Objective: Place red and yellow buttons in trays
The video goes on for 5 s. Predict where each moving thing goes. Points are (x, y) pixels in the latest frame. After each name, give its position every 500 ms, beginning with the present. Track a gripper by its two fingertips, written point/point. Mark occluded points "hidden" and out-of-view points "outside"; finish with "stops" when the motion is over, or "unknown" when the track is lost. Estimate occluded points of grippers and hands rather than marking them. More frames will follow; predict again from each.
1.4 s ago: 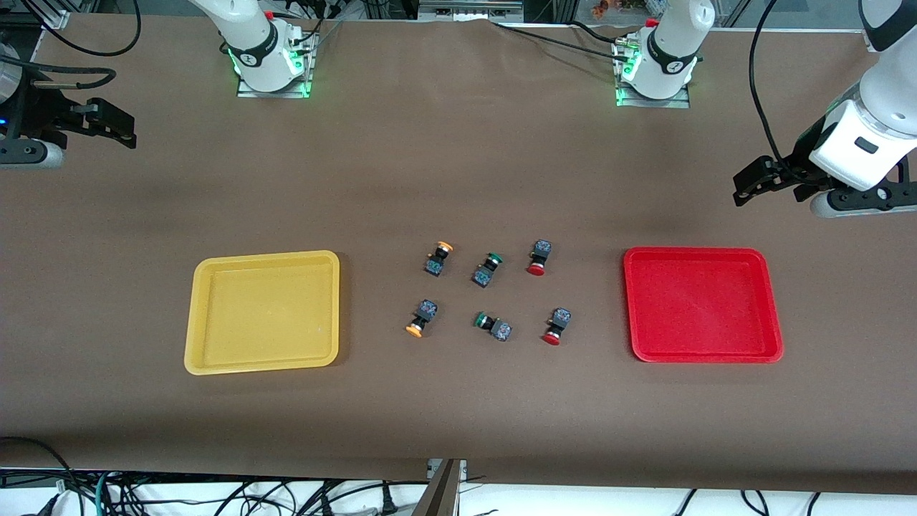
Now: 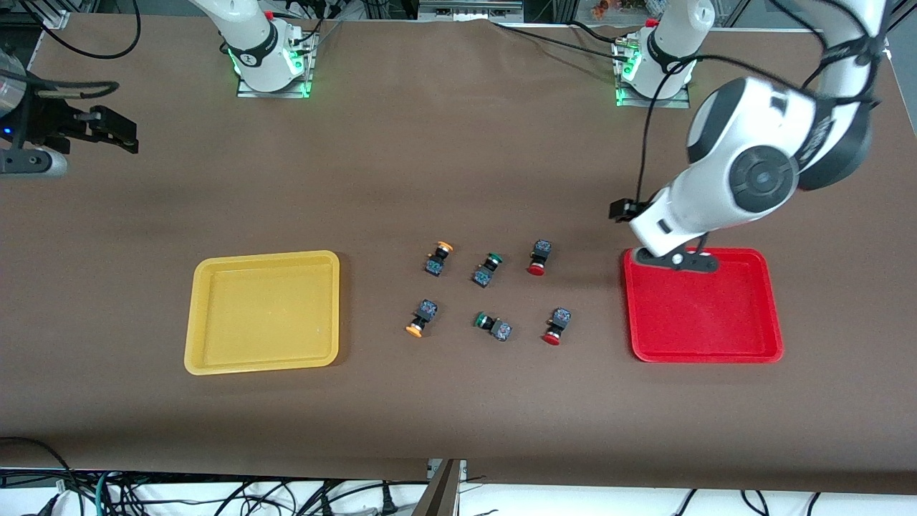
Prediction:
red push button: (539, 258) hidden hidden hidden hidden hidden hidden hidden hidden hidden (656, 311)
yellow push button: (438, 258) (438, 258) (438, 258) (438, 258) (438, 258) (438, 258) (437, 261) (433, 267) (343, 290) (268, 293) (223, 296)
robot's left gripper: (617, 218)/(664, 224) (551, 243)/(593, 247) (522, 246)/(560, 252) (518, 252)/(553, 259) (534, 257)/(550, 260) (600, 275)/(619, 280) (666, 298)/(682, 309) (649, 299)/(670, 318) (619, 303)/(652, 329) (535, 296)/(573, 310) (539, 311)/(575, 325)
robot's right gripper: (72, 150)/(134, 150) (116, 203)/(171, 201) (207, 266)/(252, 270) (298, 282)/(338, 292) (361, 273)/(396, 289) (403, 264)/(434, 283) (423, 251)/(453, 269) (427, 264)/(442, 272) (319, 293)/(336, 298) (241, 295)/(259, 298) (213, 290)/(230, 292)

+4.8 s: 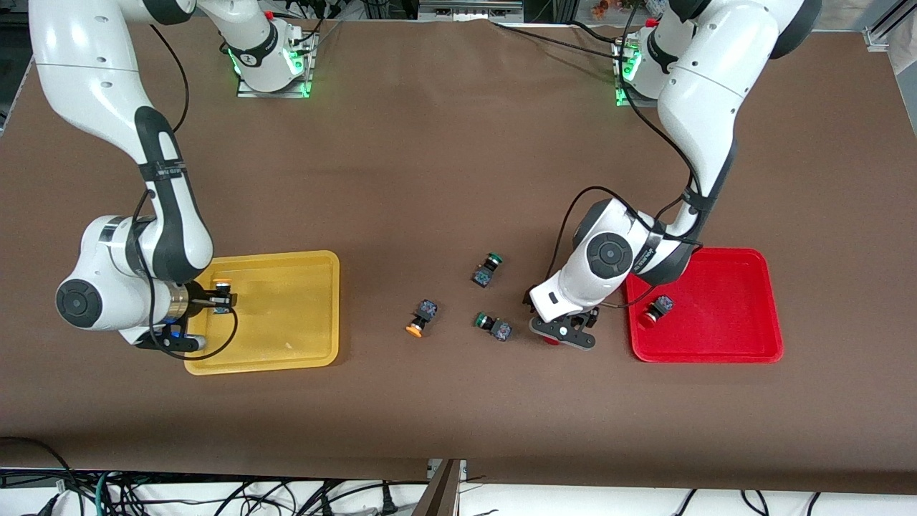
red push button: (557, 325) hidden hidden hidden hidden hidden (709, 327) stops
yellow push button: (421, 318) (421, 318) (421, 318) (421, 318) (421, 318) (421, 318) (358, 324) (323, 316) (300, 304) (292, 300) (292, 300)
robot's left gripper: (533, 309)/(570, 322) (539, 313)/(572, 326) (567, 321)/(583, 326) (671, 289)/(689, 299) (711, 312)/(725, 325) (697, 306)/(726, 338) (664, 263)/(710, 285) (729, 237)/(787, 242) (763, 160)/(821, 159) (759, 178)/(818, 177) (766, 184)/(825, 181)
robot's right gripper: (214, 292)/(231, 294) (209, 291)/(237, 294) (274, 293)/(311, 304) (367, 295)/(400, 312) (407, 299)/(440, 313) (416, 311)/(431, 317) (367, 310)/(384, 315) (298, 307)/(315, 309) (277, 292)/(298, 293) (234, 283)/(276, 285) (173, 243)/(222, 243)

